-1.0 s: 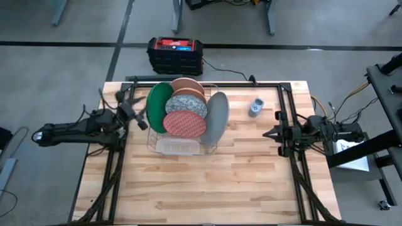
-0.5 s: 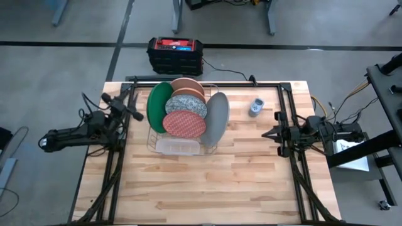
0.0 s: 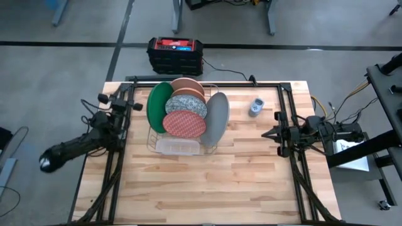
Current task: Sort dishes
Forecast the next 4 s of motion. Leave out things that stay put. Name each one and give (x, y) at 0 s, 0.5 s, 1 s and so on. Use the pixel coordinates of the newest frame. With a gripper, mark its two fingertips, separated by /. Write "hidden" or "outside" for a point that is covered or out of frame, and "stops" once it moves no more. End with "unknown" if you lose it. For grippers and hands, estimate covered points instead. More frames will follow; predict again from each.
robot's left gripper: (124, 85)/(131, 87) (118, 77)/(125, 79) stops

